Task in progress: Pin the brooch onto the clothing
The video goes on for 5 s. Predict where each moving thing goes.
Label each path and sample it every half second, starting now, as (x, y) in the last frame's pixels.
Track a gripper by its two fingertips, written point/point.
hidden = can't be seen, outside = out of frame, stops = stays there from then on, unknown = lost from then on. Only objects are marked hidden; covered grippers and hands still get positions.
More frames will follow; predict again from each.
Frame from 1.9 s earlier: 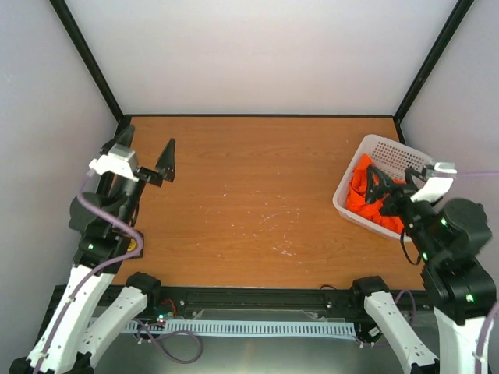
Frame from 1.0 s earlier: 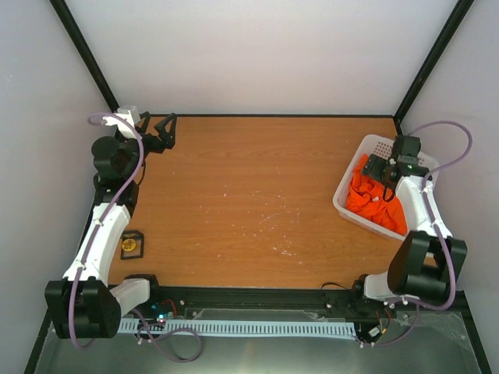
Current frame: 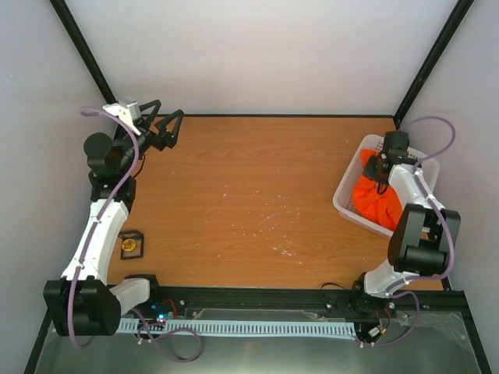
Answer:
orange T-shirt: (379, 193) (371, 159) (296, 174) (262, 204) (262, 205) (264, 206) (264, 206) (264, 206) (259, 206) (245, 205) (228, 210)
robot's left gripper: (158, 101)/(180, 111) (158, 106)/(180, 116) (173, 106)/(198, 119) (187, 131)/(206, 131) (248, 205)/(268, 198) (248, 216)/(266, 216) (252, 217)/(252, 217) (241, 214)/(254, 215) (256, 214)/(260, 215) (229, 200)/(230, 200) (177, 201)/(178, 201)
robot's right gripper: (376, 173)/(377, 173) (390, 133)/(391, 133) (307, 136)/(315, 136) (290, 191)/(314, 188) (287, 201)/(308, 201) (299, 189)/(323, 189) (290, 182)/(312, 181) (280, 182)/(299, 183) (283, 175)/(302, 175) (273, 184)/(289, 178) (239, 180)/(250, 167)

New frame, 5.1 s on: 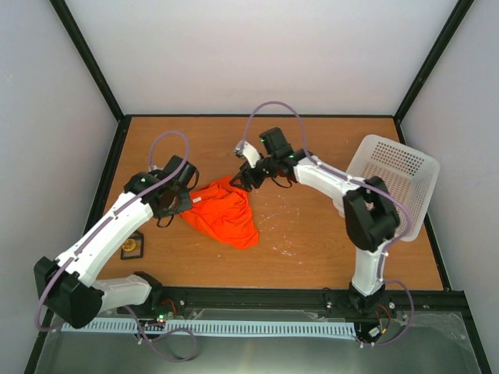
orange T-shirt: (223, 212) (224, 213) (217, 167) (237, 148) (242, 176) (243, 207) (239, 206) (239, 205) (240, 201) stops
robot's left gripper: (175, 204)/(176, 204) (179, 201)/(179, 201) (173, 149)/(174, 148) (149, 99)/(149, 99) (177, 48)/(180, 47) (170, 142)/(197, 134) (198, 174)/(218, 168) (211, 188)/(230, 181) (193, 193)/(213, 184) (192, 190)/(213, 178) (195, 238)/(212, 220)
robot's right gripper: (230, 184)/(240, 171) (212, 197)/(217, 187) (235, 144)/(235, 143) (297, 127)/(298, 126) (292, 56)/(297, 54) (284, 153)/(312, 147) (294, 182)/(302, 182) (312, 183)/(313, 183) (316, 157)/(319, 157) (279, 170)/(294, 168) (276, 240)/(290, 238)

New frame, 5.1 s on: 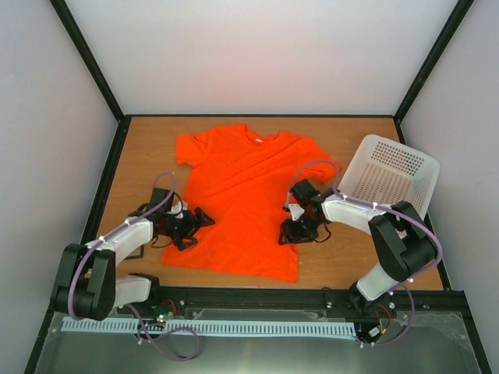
orange T-shirt: (243, 199) (250, 202) (251, 204) (252, 205) (252, 205) (252, 205) (251, 198) (250, 192) stops
robot's left gripper: (198, 242)/(214, 223) (203, 251)/(223, 233) (202, 253)/(221, 233) (195, 194)/(214, 176) (200, 137)/(220, 126) (196, 148)/(215, 137) (183, 137)/(203, 130) (182, 153)/(205, 143) (174, 214)/(194, 197) (131, 241)/(142, 211) (129, 246)/(133, 222)
robot's right gripper: (281, 242)/(293, 242) (273, 228)/(284, 227) (295, 241)/(306, 242) (284, 185)/(304, 186) (303, 144)/(314, 146) (306, 157)/(315, 159) (311, 142)/(320, 143) (281, 158)/(298, 157) (271, 205)/(293, 200) (273, 209)/(297, 203) (274, 209)/(298, 202)

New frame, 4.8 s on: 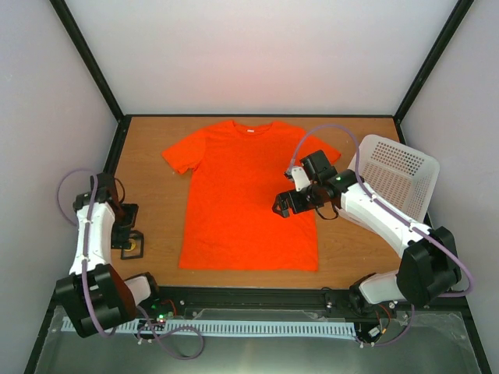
round gold brooch: (129, 245) (129, 245) (126, 229) (122, 208) (127, 200) (127, 200) (127, 200) hidden hidden hidden hidden
black hinged display box: (131, 244) (131, 244) (128, 227) (125, 206) (129, 198) stops
robot's left gripper: (127, 247)/(132, 220) (134, 242)/(136, 227) (131, 226)/(132, 223) (124, 195)/(125, 193) (127, 188)/(129, 183) (109, 191)/(126, 169) (120, 200)/(141, 194) (119, 205)/(141, 200) stops

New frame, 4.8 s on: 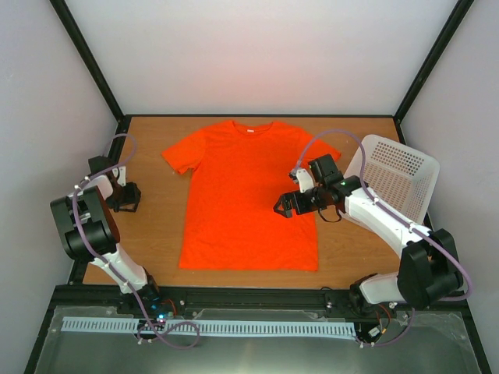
round gold brooch: hidden hidden hidden hidden (138, 196) (143, 200) (143, 200) (143, 200) (144, 201) (151, 202) (157, 203)
robot's left gripper: (122, 201)/(137, 197) (123, 202)/(137, 198) (122, 201)/(137, 197) (126, 200)/(137, 197) (128, 196)/(134, 194) (128, 194)/(137, 191) (127, 200)/(143, 188) (135, 208)/(149, 196) (137, 203)/(150, 193) (149, 205)/(159, 198) (154, 202)/(163, 196)

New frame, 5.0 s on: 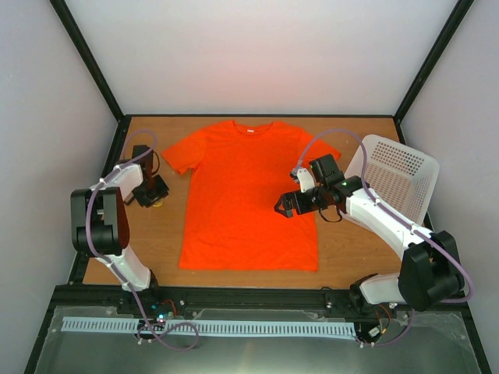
round gold brooch: (157, 203) (157, 203) (157, 203) (158, 202) (160, 202) (164, 201) (166, 200) (166, 200) (169, 198) (173, 195) (175, 195)
robot's left gripper: (154, 203)/(163, 197) (149, 193)/(172, 189) (150, 199)/(173, 196) (153, 203)/(170, 200) (155, 202)/(167, 200) (158, 201)/(169, 199) (158, 196)/(171, 186) (159, 204)/(166, 193) (162, 201)/(170, 192) (170, 191)/(178, 186) (165, 194)/(173, 187)
robot's right gripper: (276, 208)/(298, 203) (276, 208)/(298, 203) (277, 210)/(299, 204) (277, 210)/(299, 204) (277, 210)/(299, 204) (277, 210)/(299, 204) (276, 210)/(298, 205) (272, 209)/(293, 205) (264, 210)/(284, 206) (240, 196)/(254, 194) (182, 186)/(187, 187)

